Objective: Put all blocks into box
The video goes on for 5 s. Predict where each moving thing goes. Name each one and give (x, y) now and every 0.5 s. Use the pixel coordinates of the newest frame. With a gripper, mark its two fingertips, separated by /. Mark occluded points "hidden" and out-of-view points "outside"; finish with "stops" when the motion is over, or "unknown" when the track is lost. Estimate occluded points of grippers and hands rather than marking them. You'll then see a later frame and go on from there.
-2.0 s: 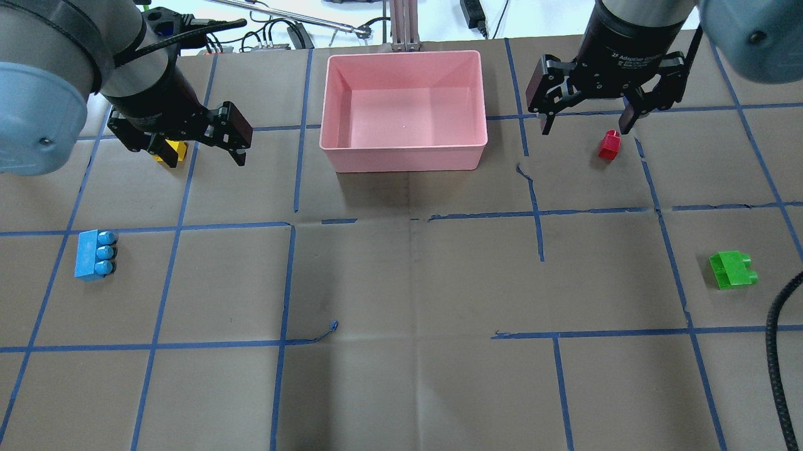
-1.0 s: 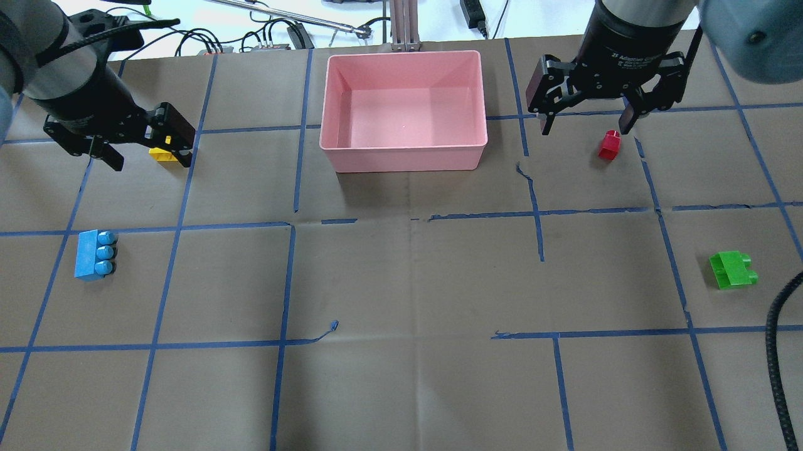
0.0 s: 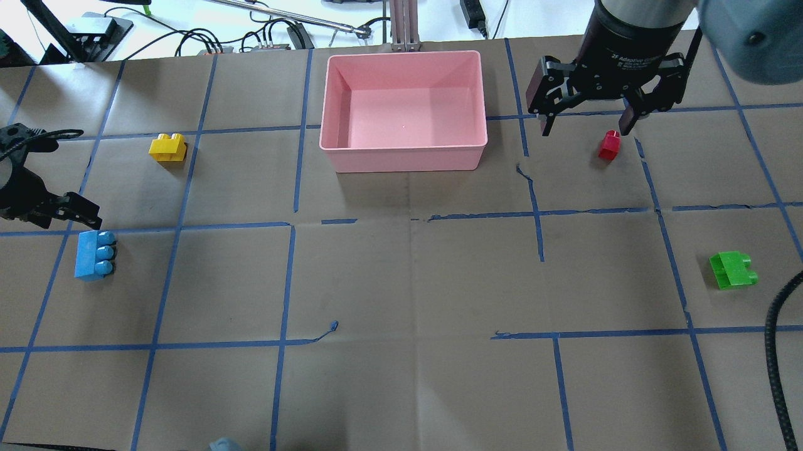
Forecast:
blue block: (95, 254) (95, 254) (93, 252) (85, 245) (89, 213) (176, 146) (265, 77) (306, 87) (344, 100) (360, 105) (360, 105)
robot's left gripper: (54, 223)/(101, 224) (73, 246)/(114, 250) (82, 252)/(117, 255) (83, 248)/(110, 251) (85, 216)/(112, 219) (144, 136)/(172, 136) (257, 73)/(285, 74) (333, 68)/(361, 69) (326, 79)/(368, 81) (275, 66)/(318, 71) (188, 84)/(222, 104)

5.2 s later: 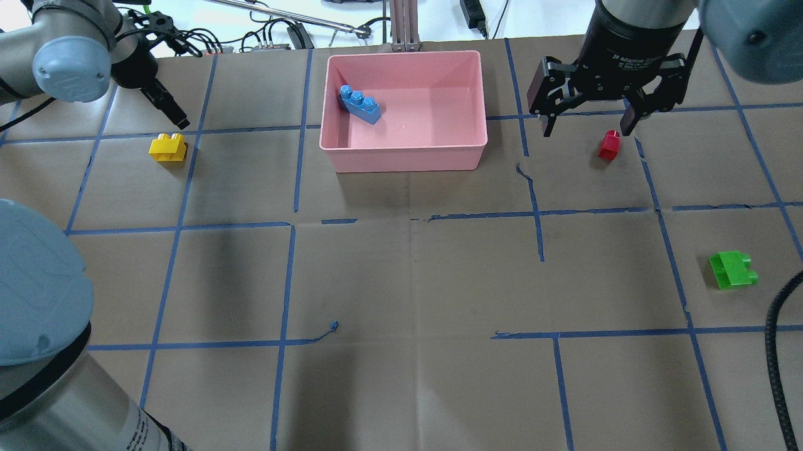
yellow block: (168, 149) (168, 149) (168, 149) (168, 149) (171, 147) (173, 144) (187, 132) (257, 112) (319, 100) (347, 116) (355, 133)
robot's left gripper: (162, 98)/(186, 124) (156, 111)/(161, 146) (159, 127)/(159, 160) (161, 134)/(161, 167) (165, 137)/(166, 167) (169, 138)/(171, 159) (181, 129)/(186, 149) (241, 110)/(256, 125) (312, 99)/(333, 109) (329, 102)/(356, 115) (302, 98)/(343, 115)

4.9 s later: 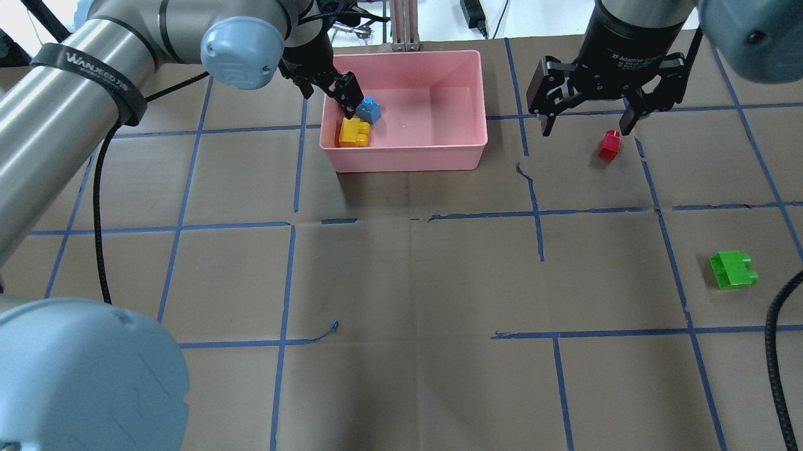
robot's left gripper: (310, 98)/(349, 115) (270, 98)/(321, 111) (222, 115)/(282, 122) (177, 153)/(241, 157) (175, 159)/(240, 161) stops

